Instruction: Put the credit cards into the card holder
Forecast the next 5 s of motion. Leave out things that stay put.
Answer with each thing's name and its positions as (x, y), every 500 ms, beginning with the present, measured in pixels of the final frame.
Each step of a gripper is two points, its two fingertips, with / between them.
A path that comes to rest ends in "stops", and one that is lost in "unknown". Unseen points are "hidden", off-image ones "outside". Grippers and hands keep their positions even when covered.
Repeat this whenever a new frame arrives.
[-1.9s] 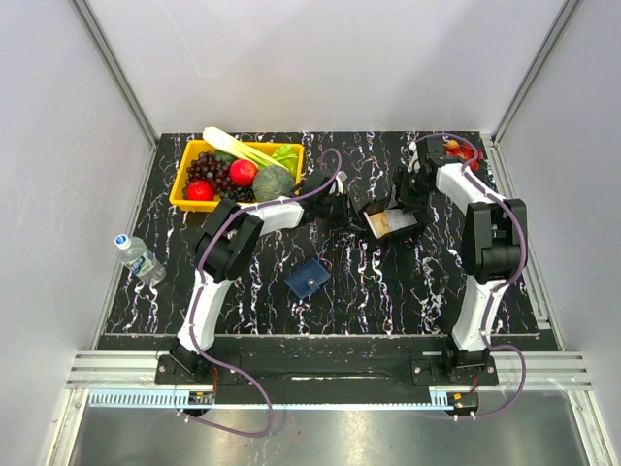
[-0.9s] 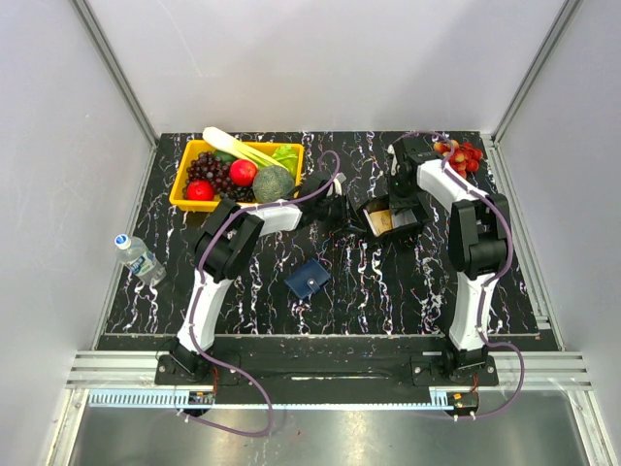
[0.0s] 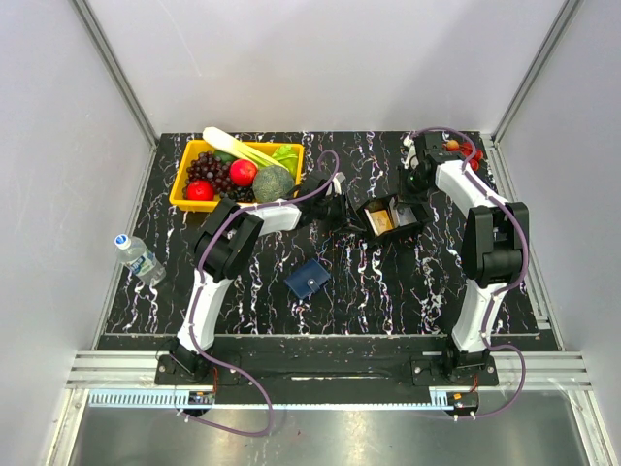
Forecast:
right gripper: (397, 207)/(405, 209) (389, 209)/(397, 212) (378, 211)/(385, 215) (373, 212)/(380, 217) (369, 213)/(377, 218) (368, 213)/(376, 218) (369, 212)/(376, 217) stops

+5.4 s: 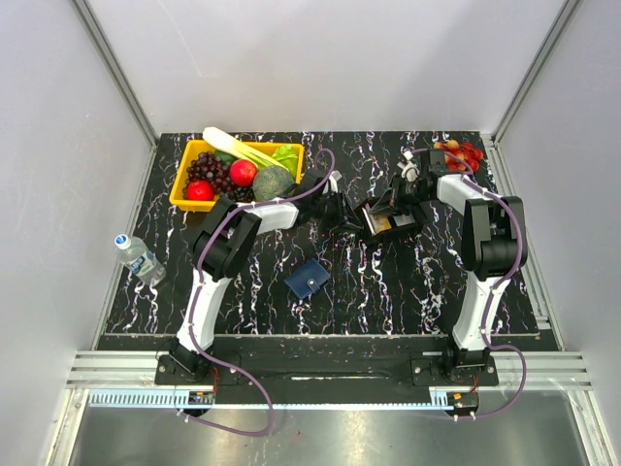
right gripper: (371, 210)/(376, 214) (371, 209)/(377, 213) (370, 210)/(376, 214) (370, 212)/(376, 215) (376, 209)/(383, 211) (368, 208)/(375, 209) (367, 211)/(375, 211) (370, 210)/(378, 211) (383, 202)/(392, 203) (386, 204)/(394, 205) (380, 214)/(391, 217)

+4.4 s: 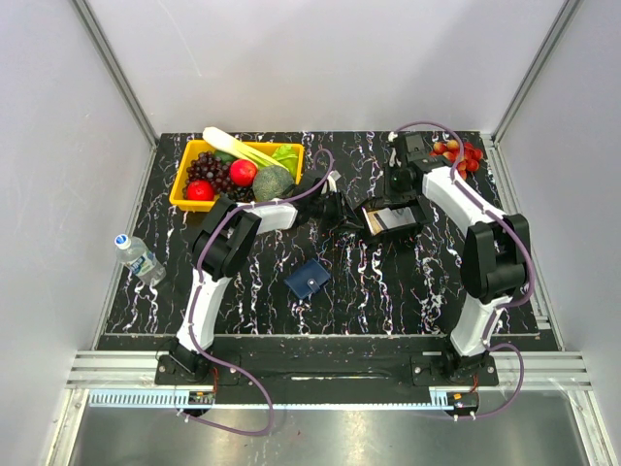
right gripper: (387, 201)/(395, 202) (381, 211)/(392, 214) (379, 214)/(390, 216) (379, 210)/(388, 212) (370, 213)/(379, 213) (363, 214)/(373, 215) stops

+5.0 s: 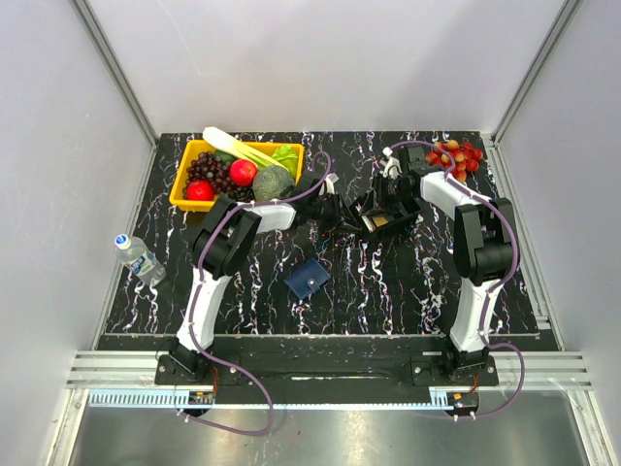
gold credit card: (376, 217) (376, 216) (372, 211) (372, 214) (372, 213) (367, 215) (337, 235) (308, 256) (305, 272) (325, 286) (338, 293)
left gripper: (361, 230)/(358, 223) (361, 230)/(358, 223) (361, 230)/(358, 223) (361, 230)/(358, 223) (361, 230)/(358, 223) (353, 230)/(351, 223) (314, 244)/(319, 238) (276, 258)/(286, 252) (270, 266)/(282, 261) (292, 270)/(301, 265) (306, 281)/(318, 275)
right gripper: (363, 212)/(372, 216) (373, 206)/(380, 209) (374, 205)/(380, 206) (370, 209)/(377, 209) (368, 211)/(376, 211) (366, 209)/(373, 209) (338, 230)/(343, 232) (309, 251)/(313, 254) (307, 267)/(310, 271) (326, 279)/(330, 282) (338, 285)/(342, 289)

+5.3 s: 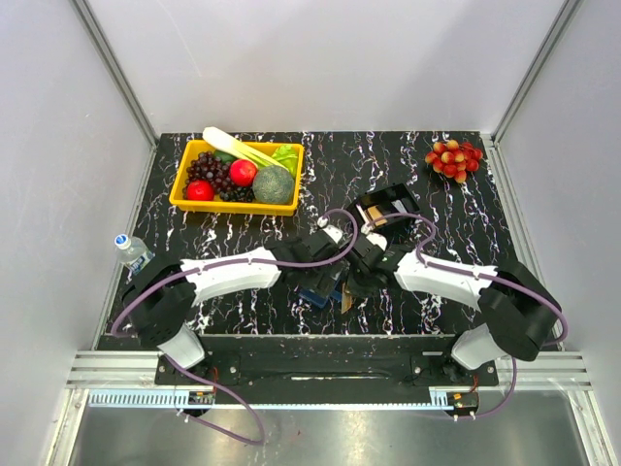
gold credit card: (346, 298) (344, 297) (343, 295) (342, 291) (340, 287) (339, 282) (339, 271) (339, 260) (335, 247) (326, 245) (325, 237)
blue card holder: (321, 288) (320, 288) (319, 288) (319, 285) (316, 276) (311, 265) (308, 267) stops
left gripper: (321, 294)/(333, 289) (327, 302)/(337, 298) (328, 303)/(336, 299) (325, 295)/(332, 291) (312, 276)/(319, 272) (296, 257)/(302, 253) (293, 266)/(301, 261) (291, 274)/(299, 268) (294, 272)/(302, 267) stops
right gripper: (345, 289)/(350, 292) (345, 288)/(350, 292) (345, 286)/(350, 290) (343, 283)/(348, 288) (340, 281)/(344, 285) (339, 278)/(343, 282) (339, 267)/(343, 271) (339, 256)/(343, 260) (334, 244)/(338, 248) (326, 242)/(330, 246) (325, 234)/(329, 238)

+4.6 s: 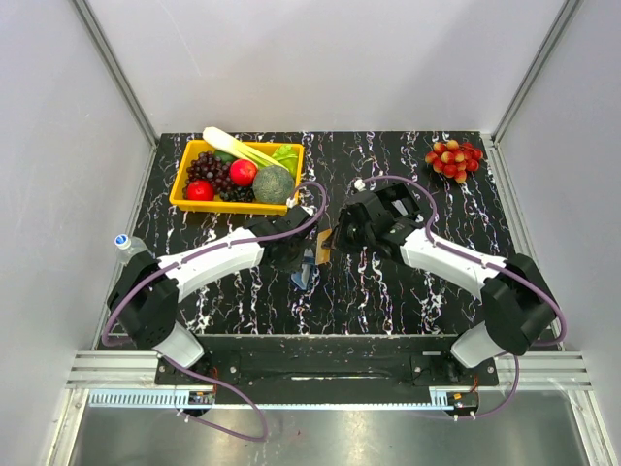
gold credit card: (323, 247) (326, 234) (316, 245) (310, 254) (311, 258) (317, 267) (319, 273) (318, 277) (314, 277) (311, 274) (308, 274)
left gripper: (296, 269)/(304, 264) (297, 268)/(305, 262) (296, 268)/(304, 263) (294, 268)/(302, 263) (288, 277)/(297, 273) (284, 283)/(294, 279) (283, 286)/(292, 283) stops
right gripper: (323, 244)/(327, 248) (326, 231)/(330, 235) (316, 242)/(319, 246) (309, 252)/(314, 255) (310, 256)/(315, 259) (316, 264)/(321, 266) (318, 270)/(323, 272) (317, 274)/(321, 277) (313, 274)/(317, 277) (310, 272)/(315, 275) (307, 272)/(312, 275)

